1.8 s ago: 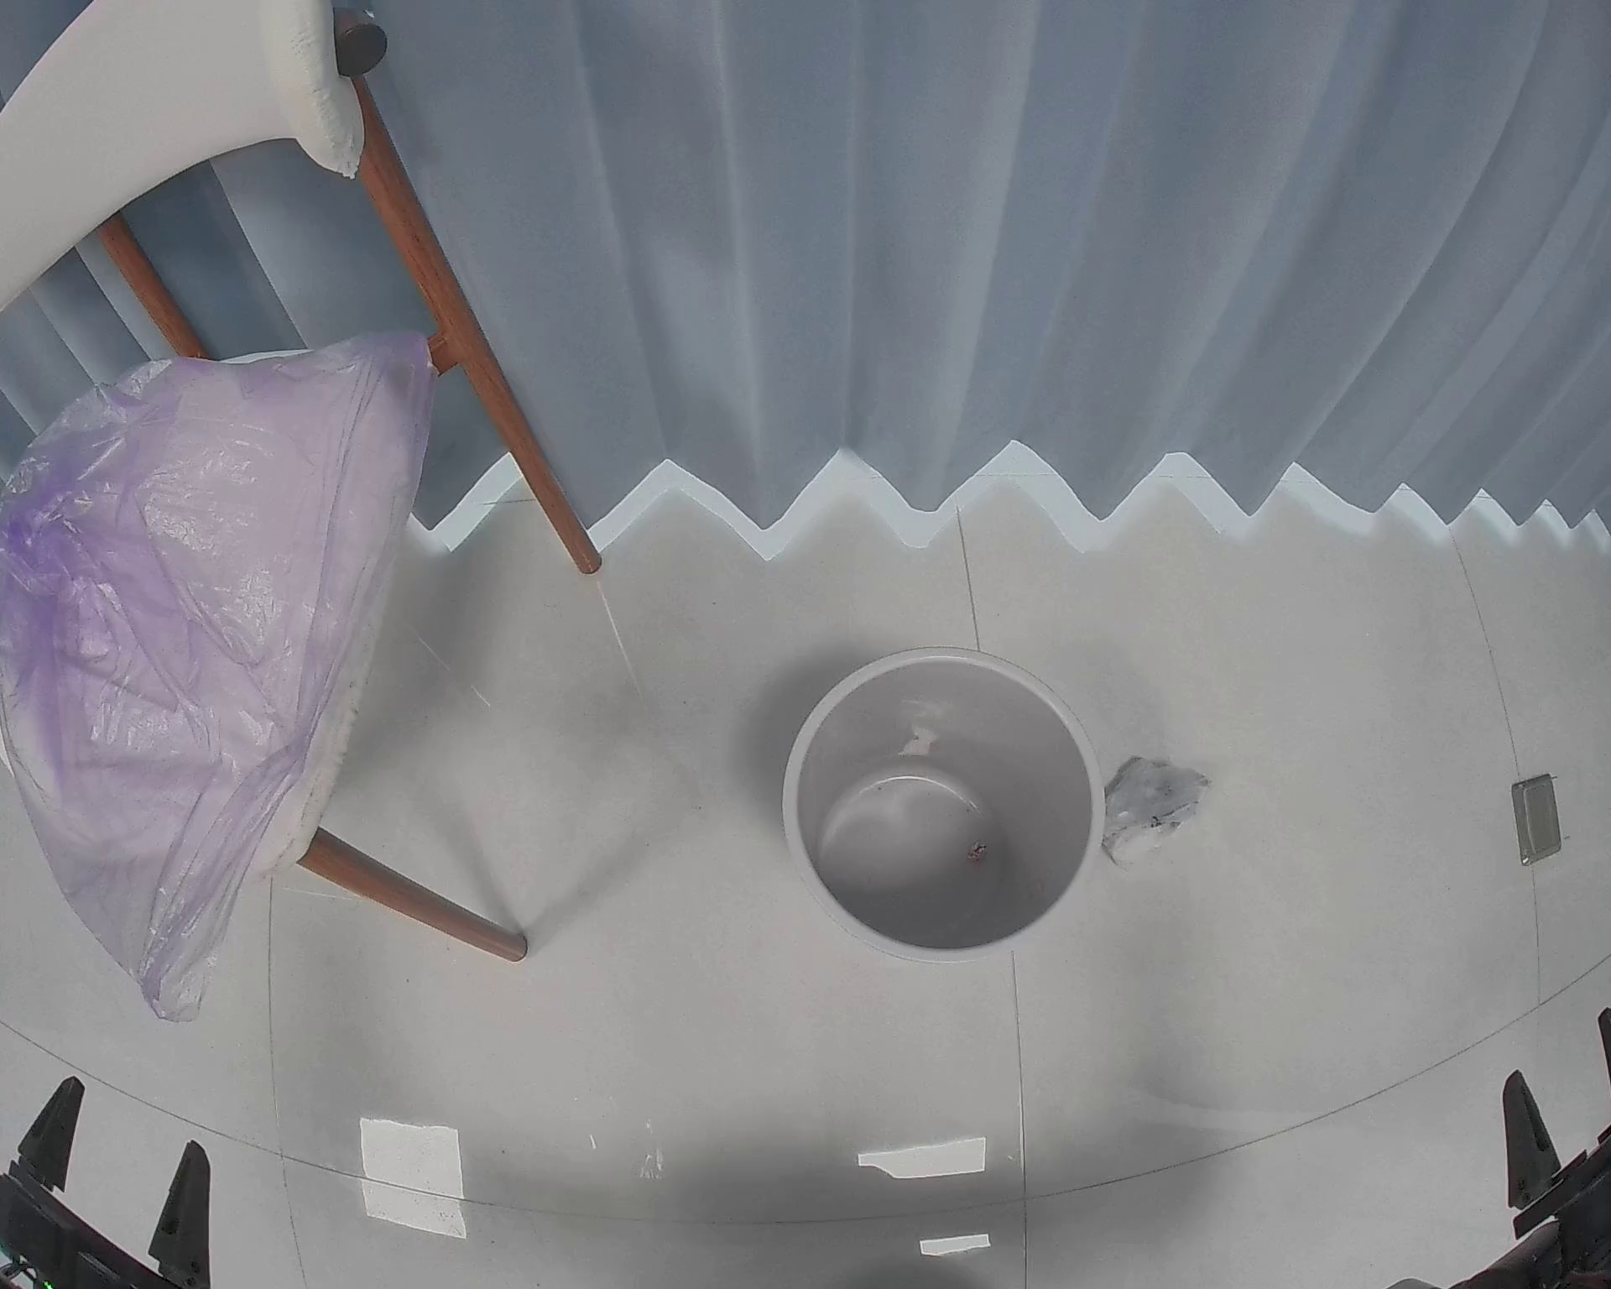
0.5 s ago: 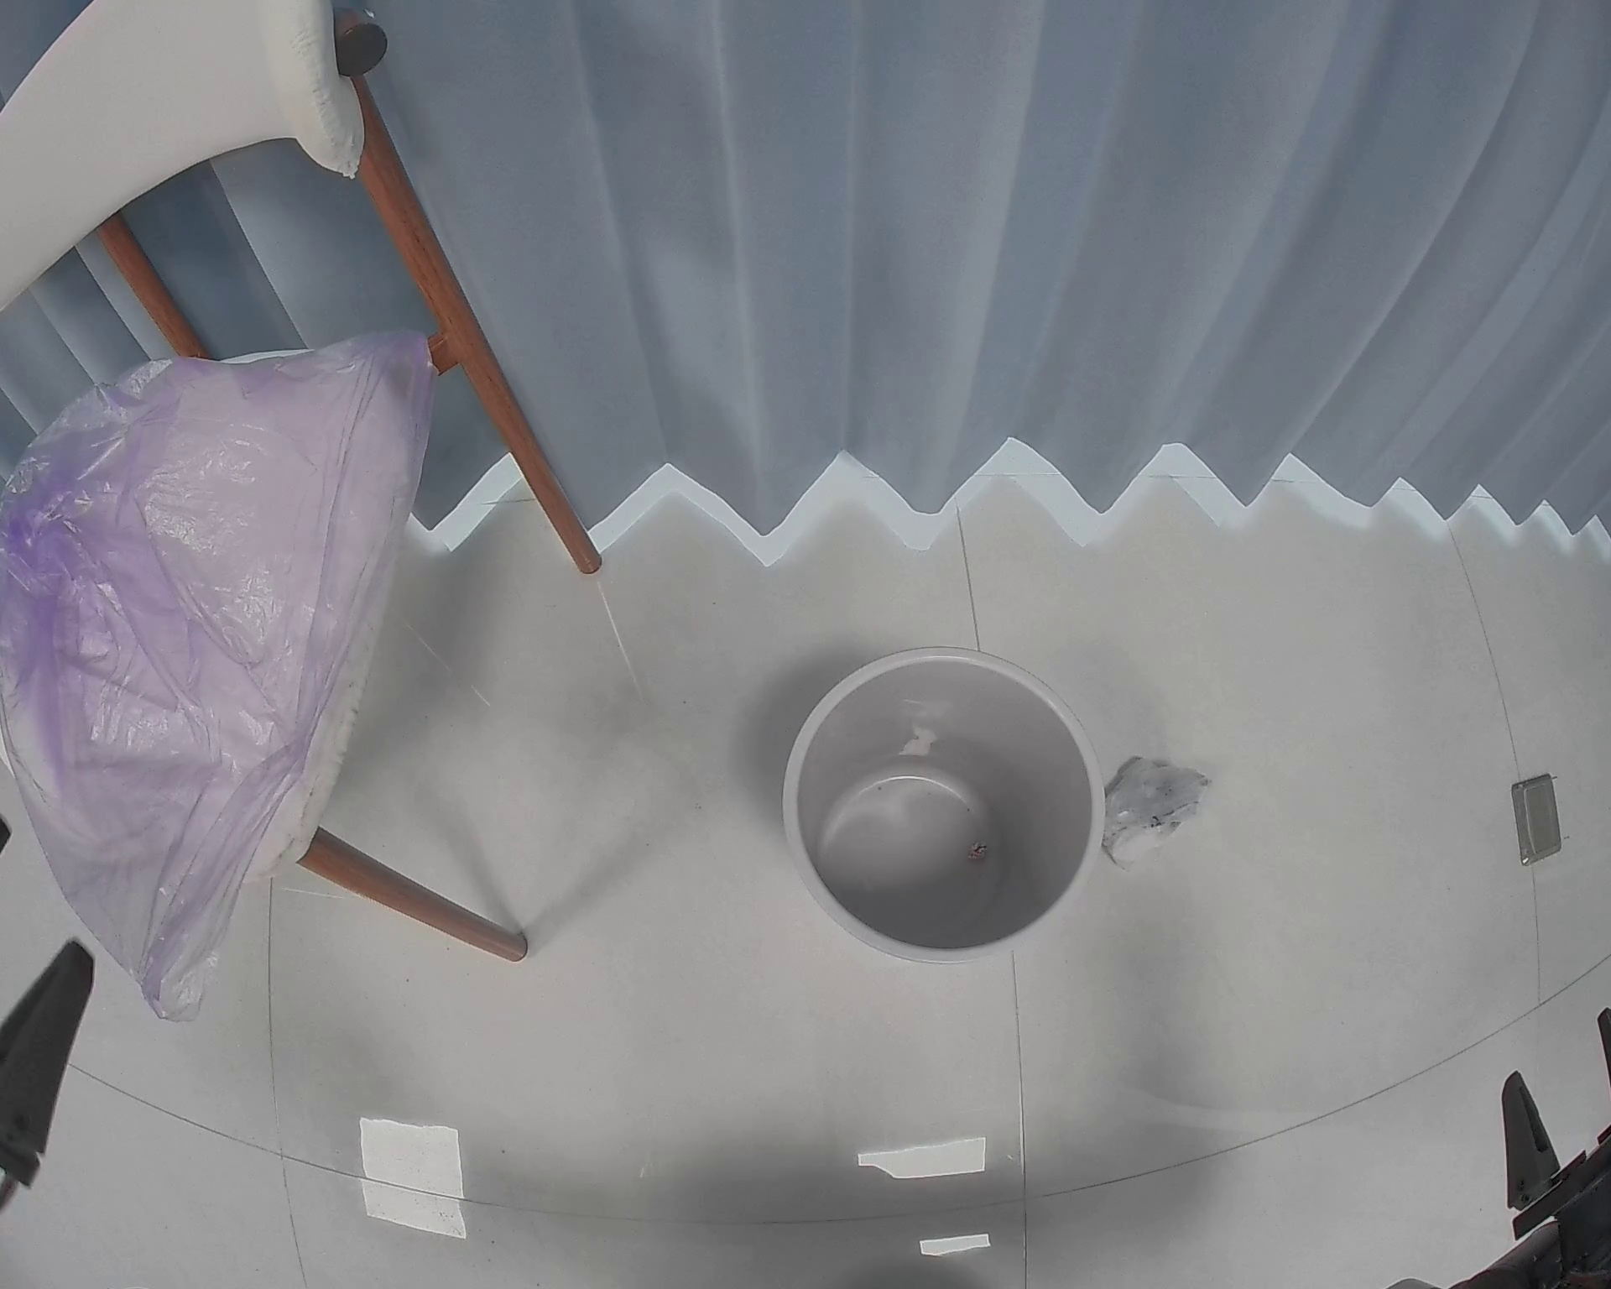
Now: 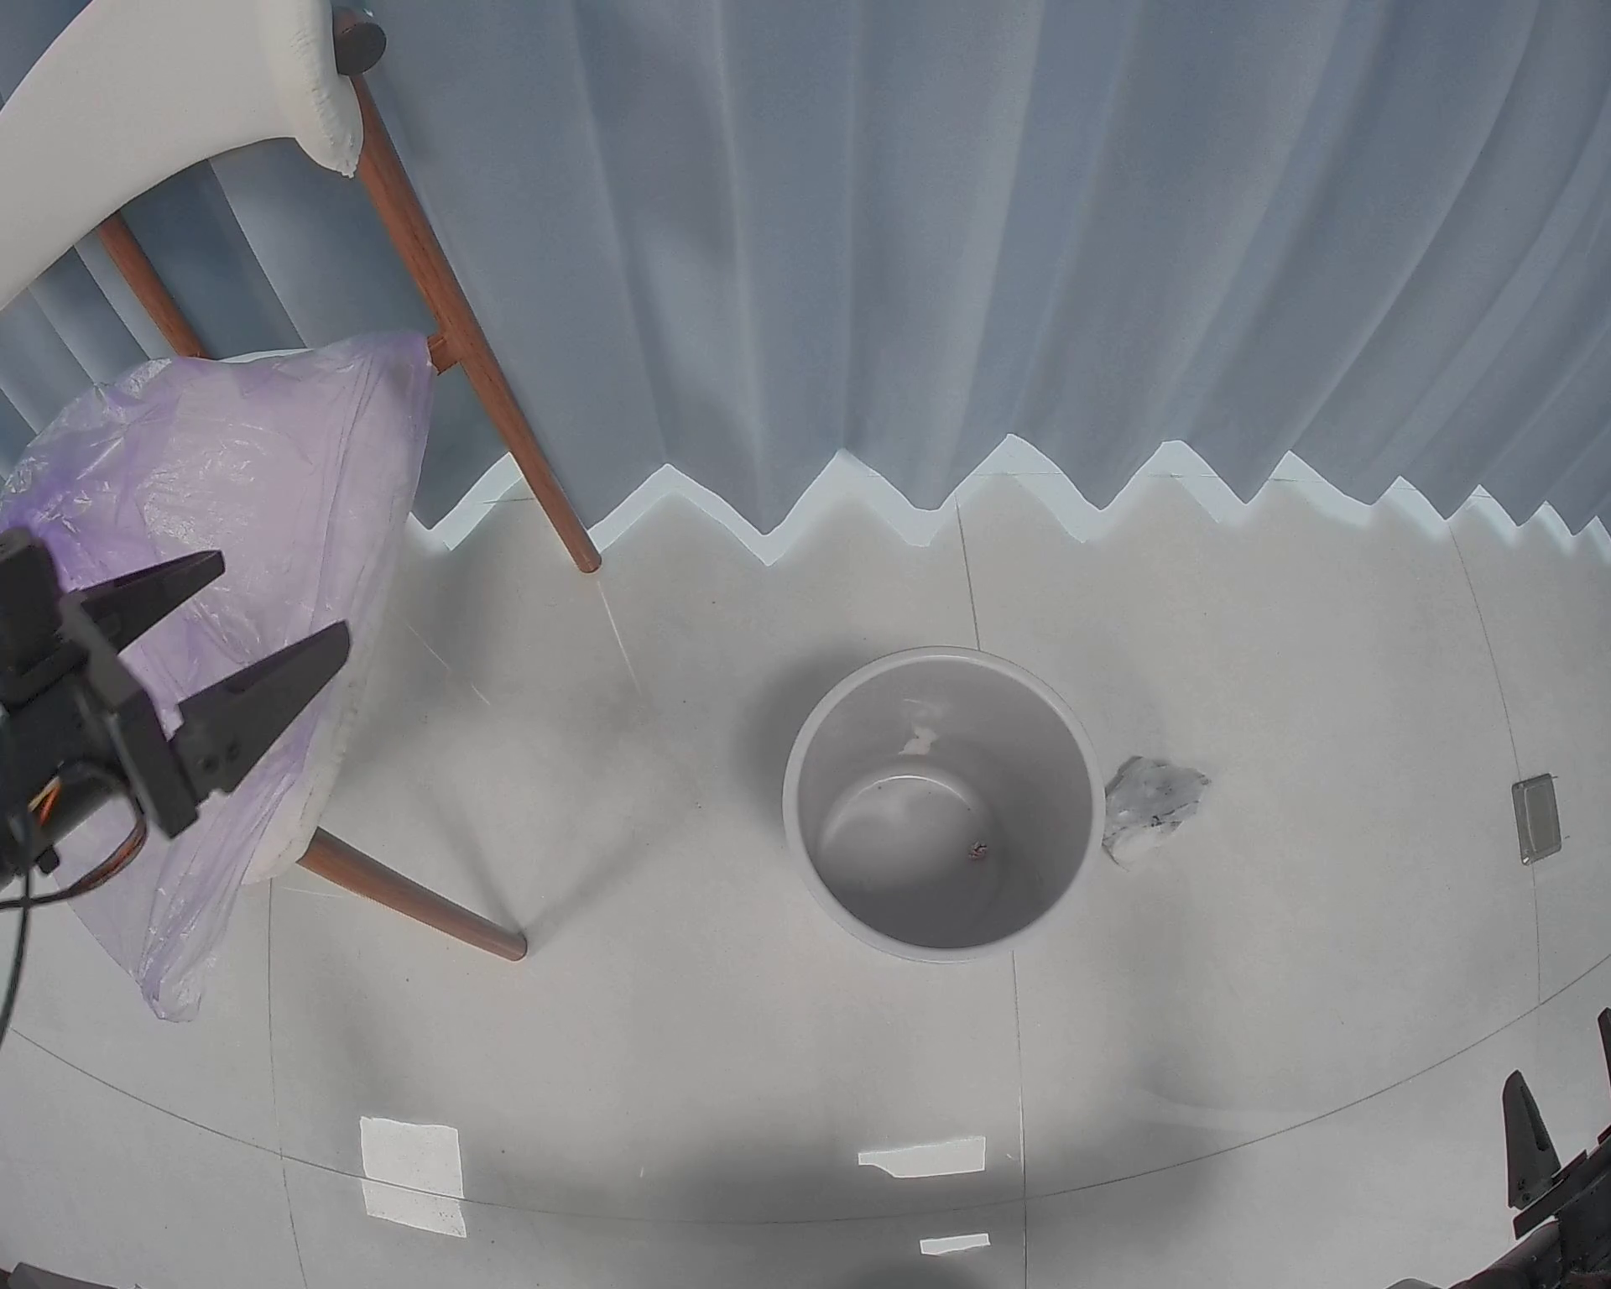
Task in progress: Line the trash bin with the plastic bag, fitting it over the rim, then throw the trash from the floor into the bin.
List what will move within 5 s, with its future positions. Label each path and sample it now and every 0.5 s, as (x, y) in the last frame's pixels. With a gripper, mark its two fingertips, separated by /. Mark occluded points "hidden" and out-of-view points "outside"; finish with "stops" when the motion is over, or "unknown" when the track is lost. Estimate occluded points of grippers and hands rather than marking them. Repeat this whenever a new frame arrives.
purple plastic bag: (196, 622) (196, 622) (196, 622) (198, 624) (217, 630) (300, 634) (518, 668) (771, 702) (989, 738) (929, 843) (906, 813)
robot's left gripper: (220, 558)/(339, 632) (302, 489)/(442, 556) (303, 528)/(429, 604) (349, 575)/(356, 578) (346, 570)/(353, 568) (404, 571)/(409, 568) (669, 595)/(676, 595) (1040, 657)/(1053, 658) (1170, 712)/(1182, 713) (963, 671)/(971, 674) (889, 613)/(897, 615)

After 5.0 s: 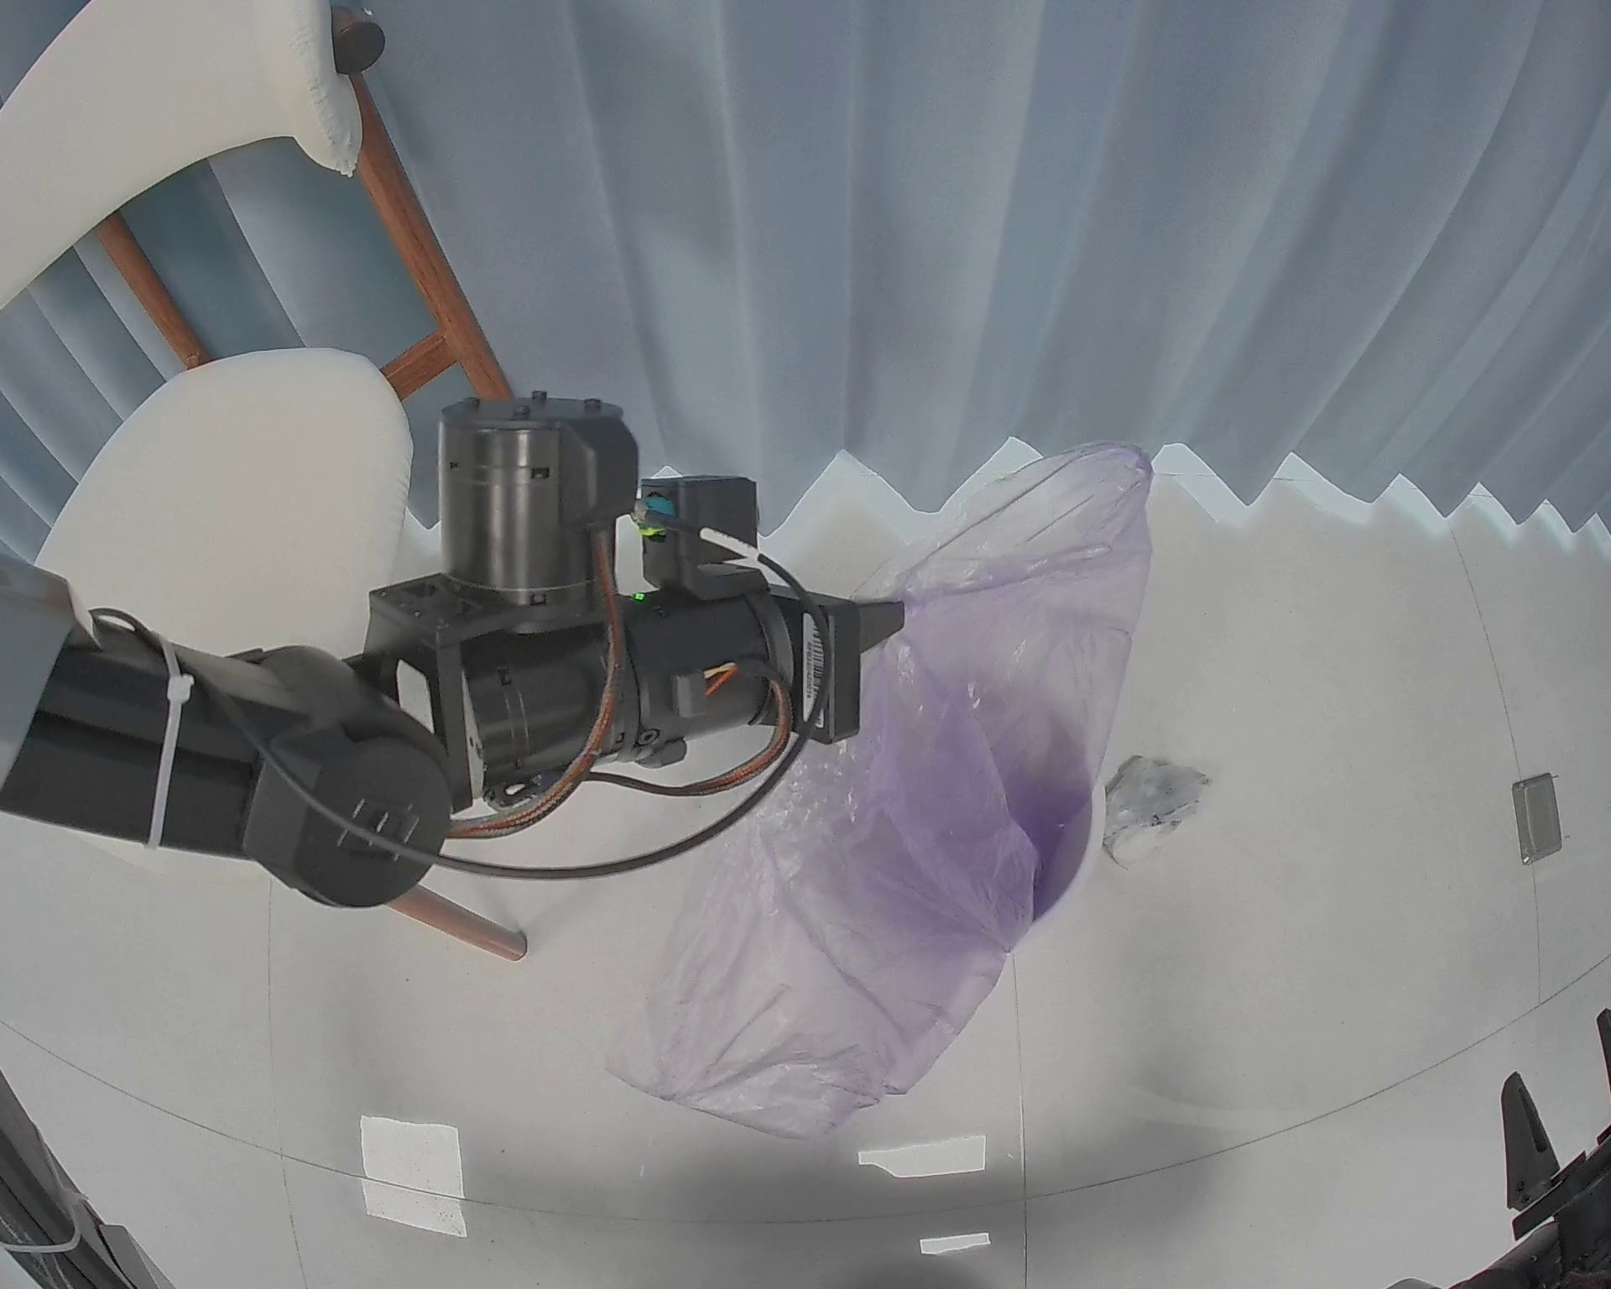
purple plastic bag: (906, 813) (901, 829) (896, 841) (894, 839) (903, 822) (927, 781) (951, 740) (926, 764) (931, 771) (949, 787) (951, 791)
robot's left gripper: (889, 613)/(897, 615) (933, 563)/(942, 564) (924, 653)/(933, 656) (909, 640)/(918, 643) (903, 625)/(912, 627) (900, 615)/(909, 618) (893, 611)/(902, 613) (850, 610)/(858, 614) (913, 672)/(920, 677) (975, 727)/(982, 732) (973, 739)/(980, 744)
robot's right gripper: (1515, 1080)/(1601, 1023) (1552, 1026)/outside (1473, 803)/(1529, 798) (1142, 919)/(1224, 901) (970, 1112)/(976, 1109) (904, 875)/(910, 876) (978, 834)/(983, 836) (991, 988)/(996, 988) (1127, 758)/(1188, 800) (1085, 510)/(1163, 578) (1039, 575)/(1136, 624)

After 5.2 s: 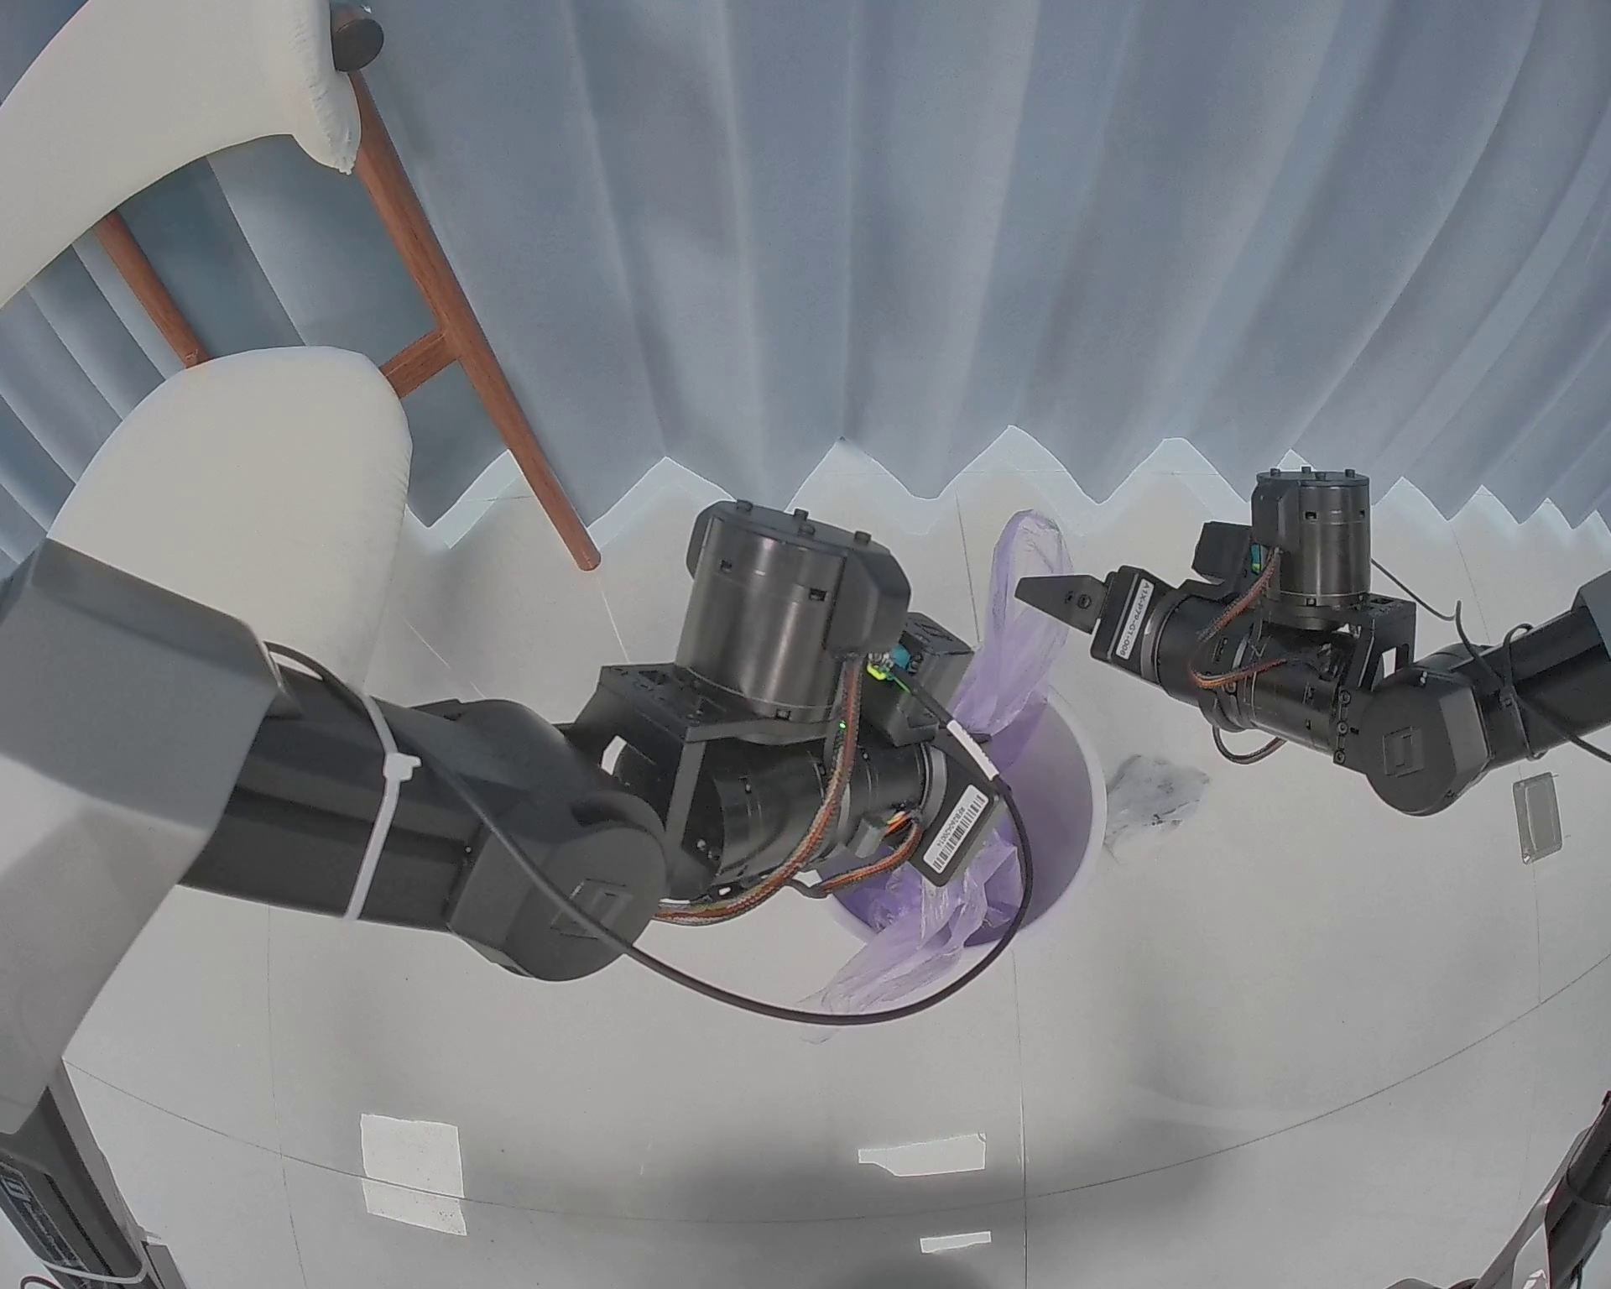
purple plastic bag: (951, 791) (946, 791) (963, 785) (969, 781) (978, 775) (980, 771) (981, 773) (981, 773) (963, 751) (948, 732) (949, 738)
robot's left gripper: (974, 738)/(981, 743) (970, 721)/(977, 726) (974, 724)/(982, 731) (832, 705)/(982, 795) (733, 793)/(872, 888) (776, 805)/(909, 898) (805, 784)/(933, 855) (887, 819)/(907, 828) (857, 716)/(864, 718) (832, 635)/(839, 635) (822, 634)/(829, 634)
robot's right gripper: (1026, 597)/(1125, 643) (994, 637)/(1091, 675) (1021, 700)/(1027, 702) (1039, 692)/(1045, 694) (1047, 690)/(1053, 692) (1054, 686)/(1060, 688) (1069, 692)/(1075, 694) (1082, 688)/(1088, 690) (1118, 680)/(1123, 681) (1156, 681)/(1160, 682) (1144, 744)/(1148, 745)

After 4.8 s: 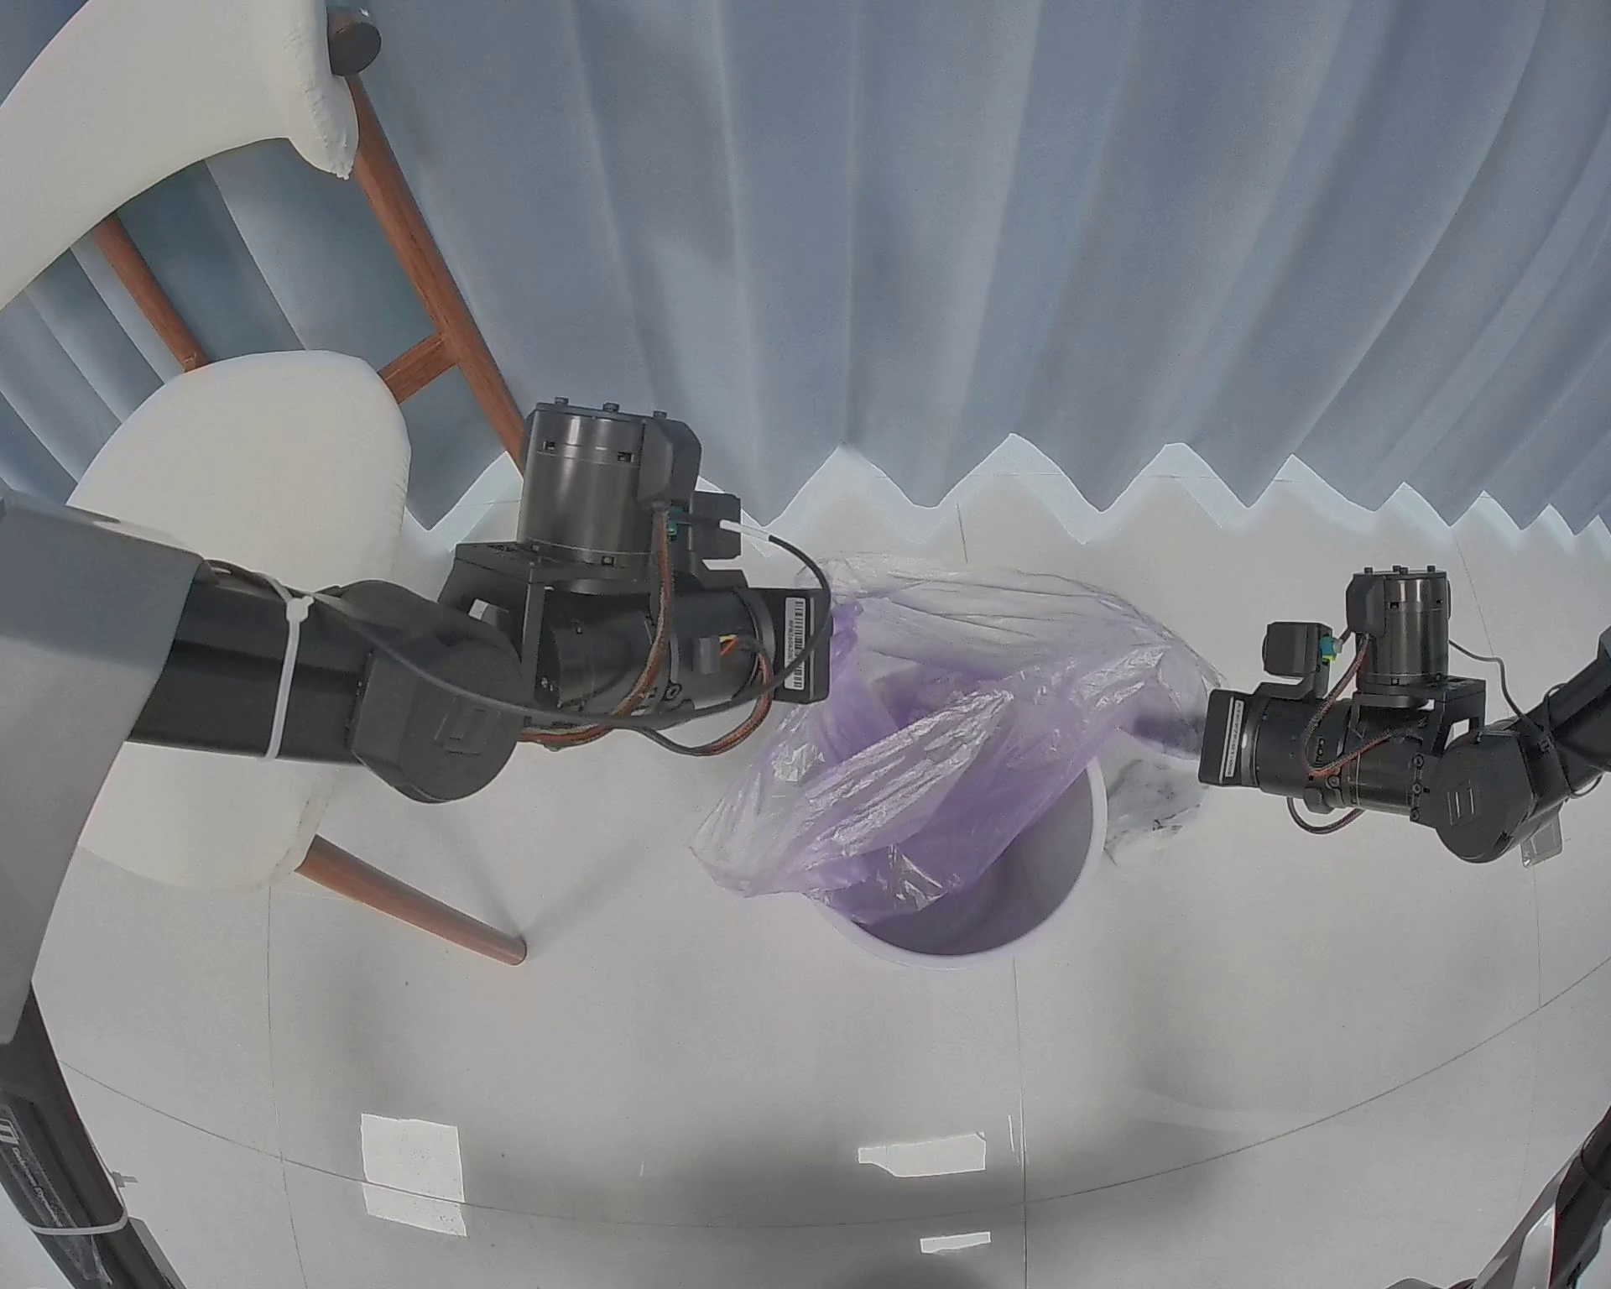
purple plastic bag: (946, 730) (952, 750) (958, 770) (964, 791) (983, 778) (973, 789) (962, 804) (964, 816) (962, 830) (959, 827) (961, 813)
gray trash bin: (944, 808) (946, 830) (947, 852) (949, 874) stops
robot's left gripper: (818, 625)/(825, 626) (845, 675)/(853, 673) (845, 674)/(851, 670) (830, 680)/(837, 677) (792, 719)/(798, 717) (763, 737)/(769, 735) (778, 744)/(785, 742) (818, 748)/(825, 747) (820, 759)/(827, 757) (806, 753)/(813, 751) (714, 757)/(721, 756)
robot's right gripper: (1143, 731)/(1147, 731) (1150, 751)/(1154, 751) (1156, 750)/(1161, 750) (1157, 713)/(1161, 714) (1135, 683)/(1139, 684) (1132, 723)/(1138, 725) (1156, 647)/(1206, 703) (1059, 712)/(1140, 776) (958, 662)/(1052, 722) (965, 723)/(988, 735) (1109, 768)/(1115, 771)

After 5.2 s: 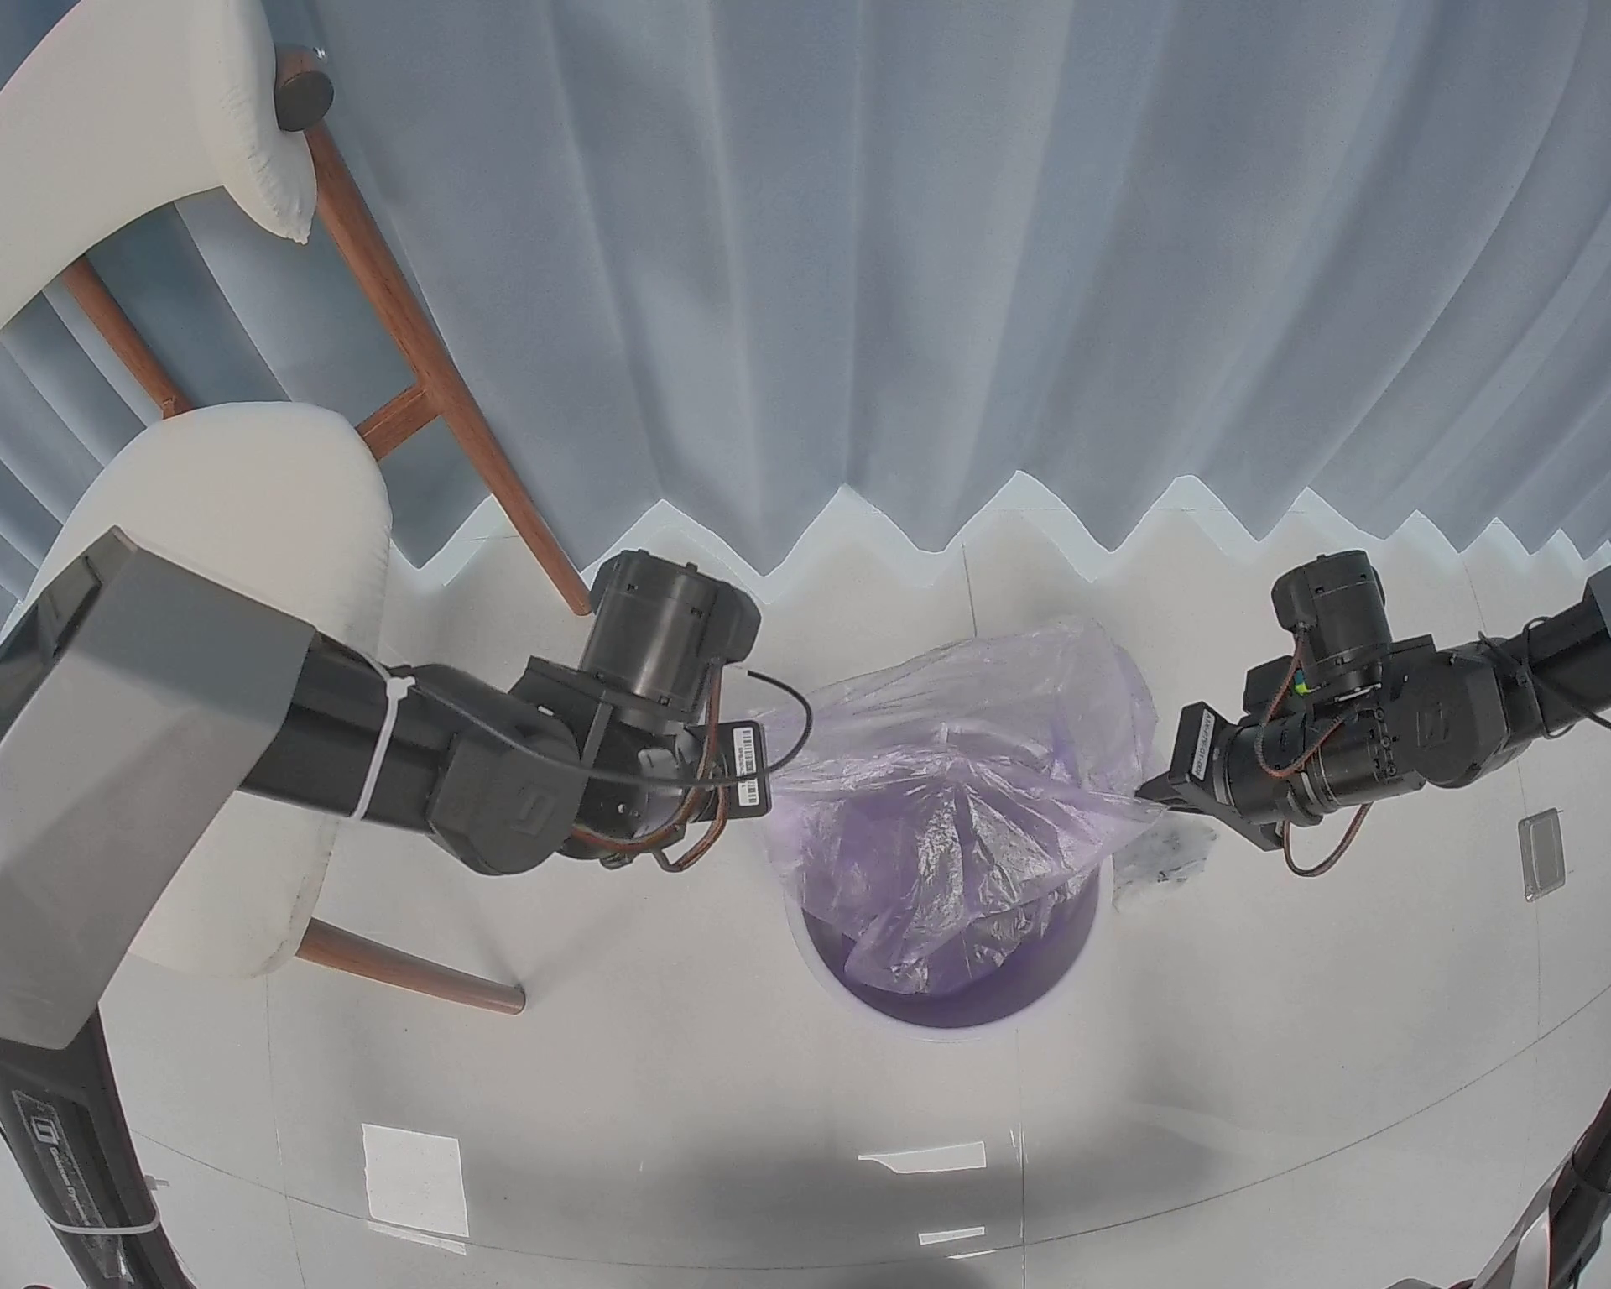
purple plastic bag: (964, 808) (966, 810) (961, 830) (951, 864) (941, 881) (936, 909) (944, 930) (952, 951) (959, 972) (964, 961) (968, 951)
gray trash bin: (949, 874) (949, 874) (949, 874) (949, 874) (949, 874) (954, 879) (961, 887) (967, 895) stops
robot's left gripper: (701, 771)/(708, 771) (685, 841)/(692, 841) (684, 781)/(690, 781) (707, 897)/(714, 897) (706, 948)/(712, 950) (666, 926)/(672, 929) (714, 958)/(719, 961) (705, 945)/(710, 948) (656, 875)/(661, 879) (658, 897)/(662, 901) (687, 882)/(692, 886)
robot's right gripper: (1142, 805)/(1148, 808) (1162, 851)/(1168, 854) (1174, 804)/(1179, 808) (1133, 962)/(1139, 964) (1119, 1031)/(1125, 1031) (1144, 1044)/(1150, 1044) (1123, 1064)/(1129, 1063) (1109, 1124)/(1115, 1122) (1125, 1160)/(1130, 1157) (1136, 1158)/(1142, 1156) (1161, 1094)/(1167, 1093)

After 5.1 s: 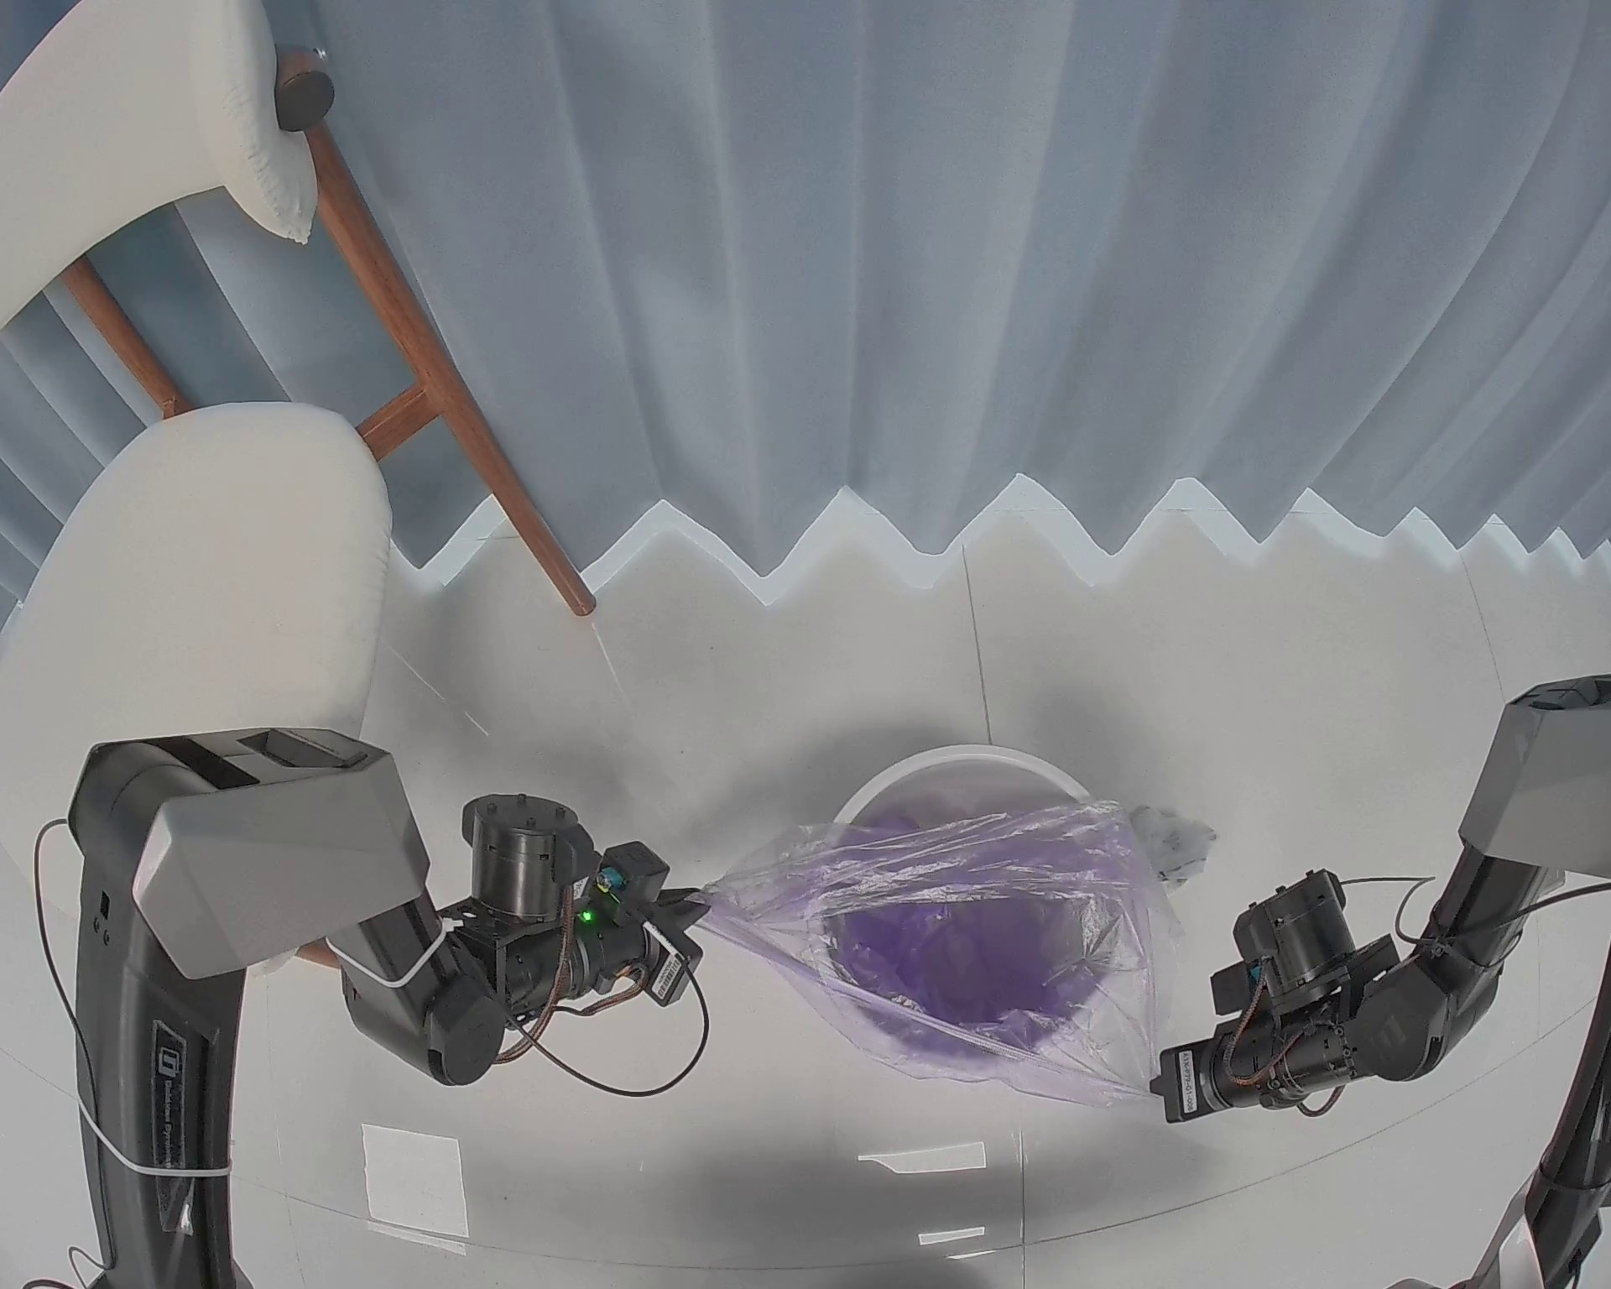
purple plastic bag: (969, 949) (980, 944) (990, 940) (994, 939) (992, 939) (994, 939) (997, 939) (1003, 937) (1003, 920) (1038, 926) (1098, 952)
gray trash bin: (974, 904) (974, 904) (974, 904) (974, 904) (974, 904) (981, 911) (992, 924) (996, 916) (1014, 897) (1063, 898) (1132, 913)
robot's left gripper: (694, 892)/(698, 896) (726, 859)/(732, 863) (770, 915)/(776, 919) (769, 892)/(774, 895) (762, 880)/(768, 884) (755, 866)/(761, 869) (751, 857)/(769, 867) (702, 797)/(826, 866) (548, 760)/(695, 842) (407, 802)/(509, 774) (481, 784)/(531, 671)
robot's right gripper: (1161, 1092)/(1167, 1090) (1165, 1046)/(1171, 1046) (1141, 1023)/(1230, 1018) (1139, 894)/(1227, 884) (1077, 905)/(1169, 890) (1052, 900)/(1136, 888) (1085, 902)/(1097, 900) (1091, 896)/(1104, 895) (1106, 878)/(1118, 877) (1153, 855)/(1166, 854) (1243, 865)/(1256, 863)

